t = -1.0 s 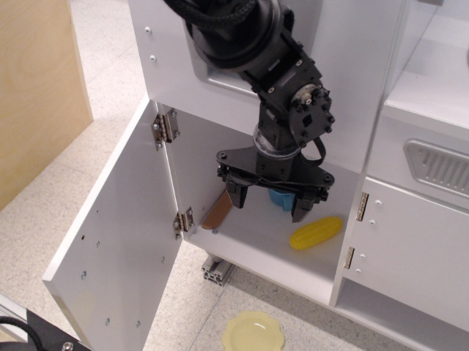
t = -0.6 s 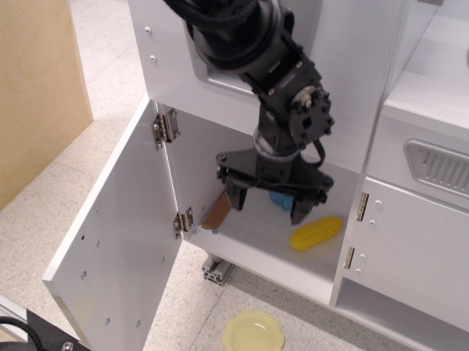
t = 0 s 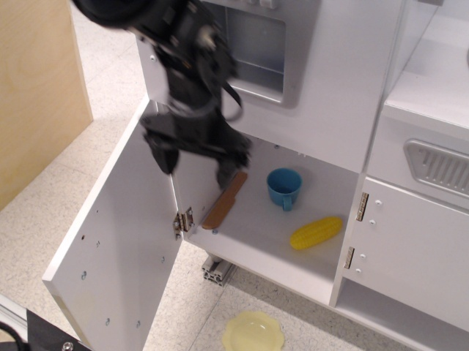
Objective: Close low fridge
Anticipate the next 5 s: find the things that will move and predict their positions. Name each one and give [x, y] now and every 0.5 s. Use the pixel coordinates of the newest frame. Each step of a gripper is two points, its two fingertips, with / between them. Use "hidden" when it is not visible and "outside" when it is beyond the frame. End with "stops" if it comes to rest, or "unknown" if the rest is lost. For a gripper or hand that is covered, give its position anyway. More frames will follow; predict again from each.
white lower fridge door: [122, 243] [122, 243] [122, 243] [138, 247] [193, 241] [217, 237] [217, 237] [217, 237] [218, 237] [243, 221] [255, 207]
black robot gripper: [168, 173]/[222, 188] [122, 139]/[175, 152] [109, 157]/[162, 170] [114, 181]/[171, 194] [160, 193]/[216, 200] [173, 189]/[229, 197] [160, 179]/[216, 190] [138, 216]/[187, 230] [160, 237]/[207, 248] [199, 231]/[248, 238] [219, 216]/[267, 220]

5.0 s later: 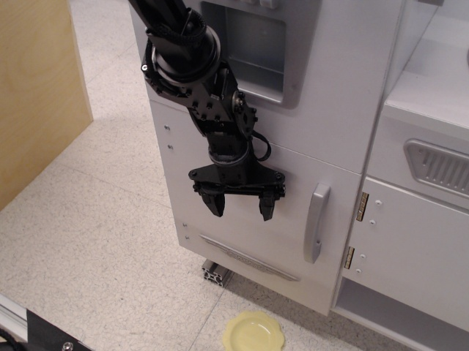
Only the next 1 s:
black robot gripper: [219, 216]/[267, 220] [203, 226]/[252, 234] [199, 224]/[247, 234]

